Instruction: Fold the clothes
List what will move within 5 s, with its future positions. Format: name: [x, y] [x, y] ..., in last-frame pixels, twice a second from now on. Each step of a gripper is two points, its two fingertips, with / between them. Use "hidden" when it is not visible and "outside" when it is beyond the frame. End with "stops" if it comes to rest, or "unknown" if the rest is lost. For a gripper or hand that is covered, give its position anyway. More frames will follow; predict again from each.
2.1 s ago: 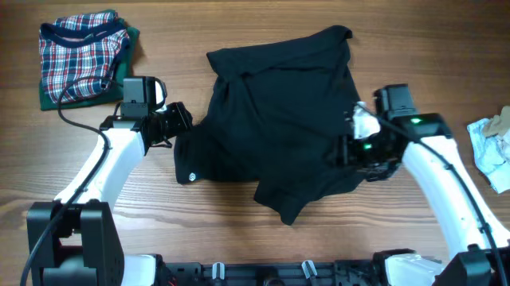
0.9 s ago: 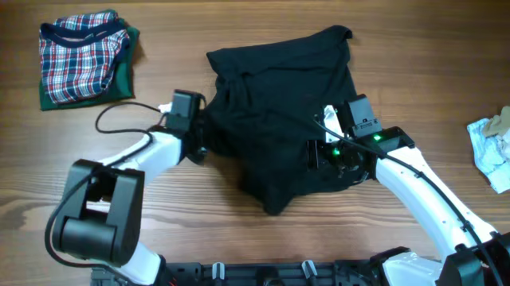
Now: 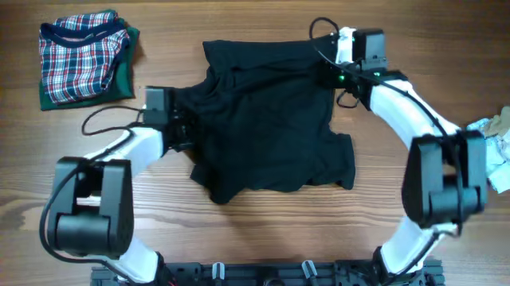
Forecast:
black polo shirt: [269, 119] [270, 119] [274, 121] [293, 126] [305, 135] [283, 130] [262, 126] [257, 125] stops
robot's left gripper: [198, 131]/[199, 130] [209, 130]/[209, 130] [197, 138]/[207, 132] [225, 154]/[235, 150] [236, 154]/[246, 151] [222, 125]/[222, 125] [176, 109]/[179, 107] [205, 130]/[215, 126] [216, 151]/[228, 146] [212, 149]/[224, 144] [210, 151]/[222, 145]
robot's right gripper: [312, 70]/[335, 69] [317, 84]/[320, 84] [324, 91]/[326, 92] [375, 123]/[375, 124] [355, 90]/[380, 102] [338, 93]/[363, 96] [330, 92]/[355, 93] [282, 69]/[310, 57] [257, 61]/[274, 56] [265, 61]/[278, 59] [268, 56]/[269, 56]

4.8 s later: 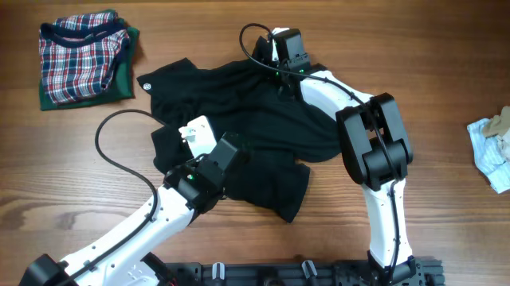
robot's left gripper: [210, 151]/[222, 145] [209, 153]/[221, 148] [211, 154]/[223, 149] [199, 149]/[209, 143] [212, 153]/[212, 153] [221, 160]/[221, 160] [224, 157]/[224, 157] [269, 184]/[269, 184] [271, 201]/[271, 201] [254, 209]/[254, 209] [216, 187]/[216, 187]
robot's right gripper: [268, 65]/[269, 65] [317, 27]/[317, 27] [314, 48]/[346, 54] [322, 96]/[326, 96] [296, 94]/[296, 94] [311, 88]/[312, 88] [355, 82]/[355, 82] [350, 93]/[371, 98] [341, 122]/[357, 126] [337, 116]/[355, 121] [340, 114]/[360, 120]

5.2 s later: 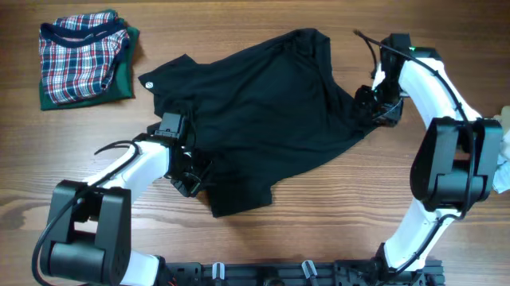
black polo shirt: [256, 118] [245, 117] [234, 116] [227, 115] [227, 116] [227, 116] [231, 116] [237, 117] stops
robot's left gripper: [212, 185]/[212, 185] [182, 171]/[183, 169] [157, 172]/[157, 171] [159, 170]/[160, 168] [166, 187]/[166, 187] [156, 188]/[156, 188] [153, 189]/[153, 188] [153, 189]/[153, 189] [152, 184]/[152, 184] [224, 145]/[229, 144] [215, 96]/[243, 99]
robot's right gripper: [354, 118]/[375, 124] [346, 130]/[365, 136] [320, 138]/[338, 139] [316, 152]/[335, 146] [310, 153]/[331, 146] [309, 153]/[325, 147] [339, 146]/[340, 146] [365, 140]/[387, 147] [314, 57]/[343, 51] [299, 48]/[332, 38] [298, 61]/[336, 49]

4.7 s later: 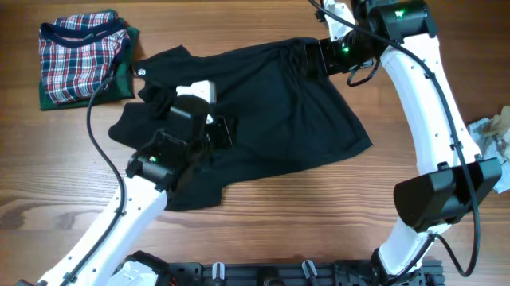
black polo shirt: [237, 117] [237, 117] [237, 117] [237, 117] [237, 117] [242, 116] [250, 114] stops
robot's left gripper: [221, 121]/[235, 120] [215, 92]/[244, 95] [204, 104]/[230, 101] [206, 113]/[231, 110] [207, 111]/[232, 107] [208, 110]/[233, 107] [208, 109]/[233, 106] [197, 114]/[220, 105] stops
robot's right gripper: [300, 72]/[336, 63] [298, 41]/[337, 28] [287, 39]/[309, 41] [299, 45]/[319, 48] [297, 52]/[307, 54] [332, 41]/[333, 41] [342, 32]/[373, 35] [293, 79]/[313, 76] [301, 86]/[318, 84] [310, 85]/[315, 84] [328, 81]/[329, 81]

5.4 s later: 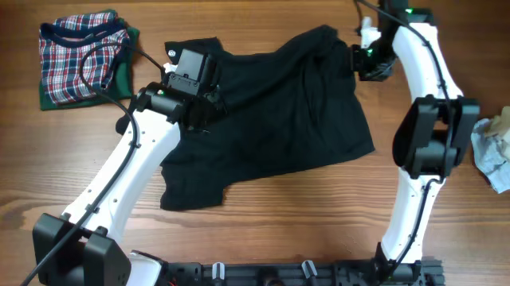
robot's left gripper: [196, 115]/[220, 105] [196, 115]/[220, 105] [196, 115]/[220, 105] [196, 114]/[220, 104] [196, 115]/[219, 105] [195, 115]/[219, 105] [195, 115]/[219, 105] [194, 118]/[219, 107] [160, 152]/[188, 136] [163, 188]/[182, 168] [164, 210]/[183, 190]
robot's right gripper: [338, 75]/[358, 78] [313, 90]/[325, 91] [317, 91]/[317, 91] [330, 78]/[349, 82] [312, 92]/[326, 95] [310, 96]/[313, 97] [342, 83]/[342, 83] [361, 92]/[372, 96] [385, 104]/[404, 110] [366, 146]/[384, 156] [356, 151]/[375, 160]

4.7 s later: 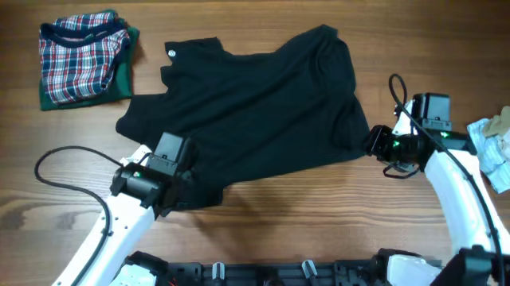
robot's left gripper: [164, 197]/[184, 176] [167, 214]/[183, 195] [182, 197]/[184, 194] [184, 193]/[184, 192] [184, 191]/[185, 190] [184, 191]/[185, 190] [181, 188]/[181, 188] [167, 188]/[167, 188] [167, 156]/[168, 156] [171, 133]/[171, 133] [176, 118]/[176, 118]
robot's right gripper: [362, 144]/[381, 154] [355, 150]/[373, 159] [354, 153]/[372, 163] [356, 147]/[371, 153] [346, 142]/[365, 147] [361, 150]/[361, 150] [362, 164]/[362, 164] [363, 175]/[363, 176] [354, 152]/[355, 153] [356, 139]/[356, 140] [361, 123]/[361, 123]

